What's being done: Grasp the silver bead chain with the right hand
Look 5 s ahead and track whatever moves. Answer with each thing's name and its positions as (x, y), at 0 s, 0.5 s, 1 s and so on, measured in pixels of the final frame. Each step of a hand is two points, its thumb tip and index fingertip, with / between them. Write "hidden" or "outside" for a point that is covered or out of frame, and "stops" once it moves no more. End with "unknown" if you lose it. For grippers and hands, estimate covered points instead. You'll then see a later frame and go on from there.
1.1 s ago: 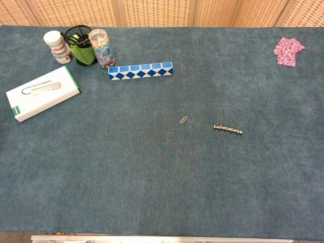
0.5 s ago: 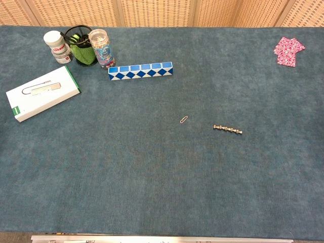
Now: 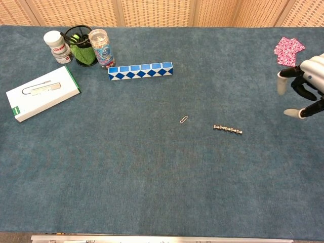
right robot hand: (285, 112)/(281, 93) (260, 128)/(260, 114) (247, 131)/(247, 119) (245, 133)/(244, 119) (237, 131)/(237, 121) (234, 127)/(235, 120) (235, 125)/(235, 118) (237, 127)/(234, 117) (234, 130)/(231, 120) (231, 127)/(229, 121) (232, 127)/(230, 121)

